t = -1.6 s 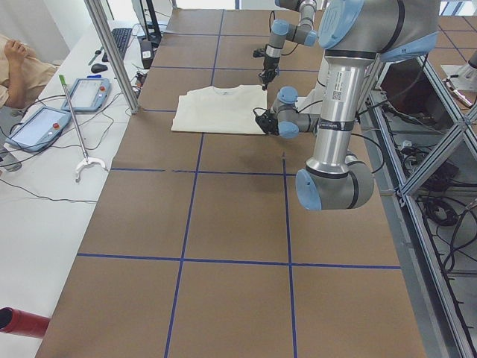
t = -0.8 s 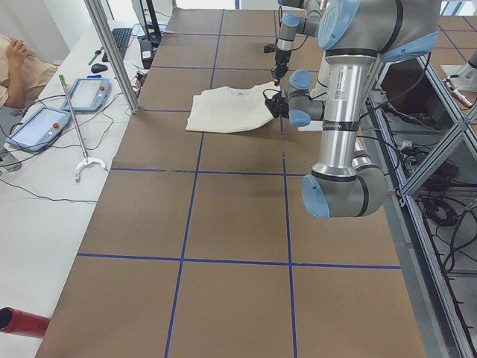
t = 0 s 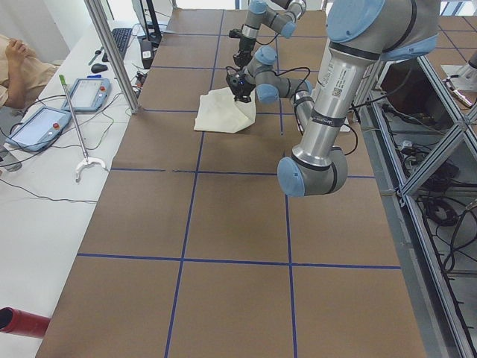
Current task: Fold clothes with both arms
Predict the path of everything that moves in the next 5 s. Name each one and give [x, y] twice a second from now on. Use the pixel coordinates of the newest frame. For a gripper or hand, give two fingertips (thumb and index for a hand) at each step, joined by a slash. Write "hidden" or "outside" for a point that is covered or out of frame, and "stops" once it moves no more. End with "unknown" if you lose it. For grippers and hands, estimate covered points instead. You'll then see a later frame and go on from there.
hand on the right: [28, 54]/[31, 51] [28, 54]/[31, 52] [28, 54]/[31, 52] [28, 54]/[31, 52] [28, 54]/[31, 52] [28, 54]/[31, 51] [28, 54]/[31, 51] [24, 48]/[27, 44] [19, 43]/[22, 39] [10, 39]/[17, 38] [11, 38]/[14, 35]
robot's left gripper: [233, 101]/[233, 100] [214, 108]/[213, 108] [206, 114]/[205, 114] [198, 114]/[198, 113] [203, 123]/[203, 120] [217, 125]/[217, 124] [223, 124]/[223, 123] [222, 121]/[222, 121] [236, 121]/[236, 120] [246, 122]/[246, 122] [246, 118]/[246, 118]
robot's right gripper: [236, 74]/[236, 74] [215, 80]/[215, 80] [209, 87]/[209, 87] [206, 90]/[206, 90] stops

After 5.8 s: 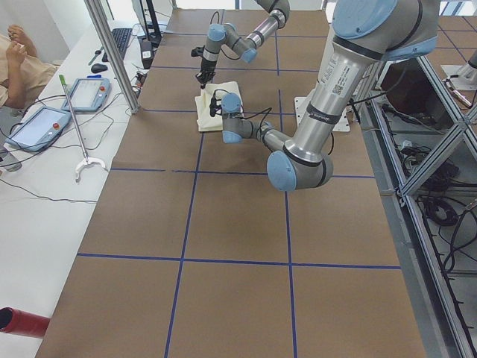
hand on the right: [14, 36]/[10, 31] [13, 37]/[8, 33] [13, 38]/[6, 35] [14, 38]/[7, 34] [15, 39]/[8, 33] [15, 38]/[8, 32] [13, 38]/[7, 31] [16, 40]/[11, 34] [19, 42]/[15, 37] [21, 41]/[17, 36] [26, 45]/[27, 44]
robot's left gripper: [233, 114]/[233, 114] [235, 122]/[235, 122] [236, 127]/[236, 127] [234, 124]/[234, 124] [222, 124]/[222, 124] [221, 124]/[221, 124] [219, 124]/[219, 124] [209, 131]/[209, 131] [189, 175]/[189, 175] [160, 210]/[160, 210] [161, 215]/[161, 215]
robot's right gripper: [202, 89]/[203, 89] [202, 89]/[203, 89] [202, 89]/[202, 88] [197, 82]/[205, 80] [217, 95]/[223, 91] [216, 100]/[216, 100] [196, 101]/[196, 101] [183, 82]/[183, 82] [195, 45]/[195, 45] [219, 6]/[219, 6] outside

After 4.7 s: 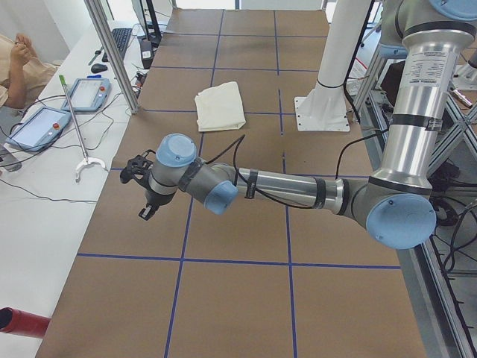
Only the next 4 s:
hand on the left: [16, 46]/[22, 43] [22, 48]/[30, 48] [22, 49]/[31, 48] [23, 46]/[30, 44] [26, 40]/[32, 36] [30, 34]/[34, 28] [36, 31]/[40, 24] [42, 29]/[46, 22] [44, 27]/[47, 20]
hand on the right: [21, 41]/[17, 35] [28, 48]/[31, 48] [30, 48]/[34, 52] [33, 49]/[37, 53] [41, 52]/[44, 57] [48, 55]/[51, 61] [54, 57]/[57, 64] [57, 58]/[59, 65] [57, 59]/[60, 66]
robot's left gripper: [151, 215]/[151, 214] [176, 221]/[176, 221] [205, 249]/[206, 244] [207, 259]/[213, 237] [208, 262]/[216, 235] [212, 264]/[219, 237] [213, 265]/[220, 238] stops
robot's right gripper: outside [233, 1]/[233, 1] [241, 5]/[241, 5] [243, 7]/[243, 3] [244, 8]/[244, 2] stops

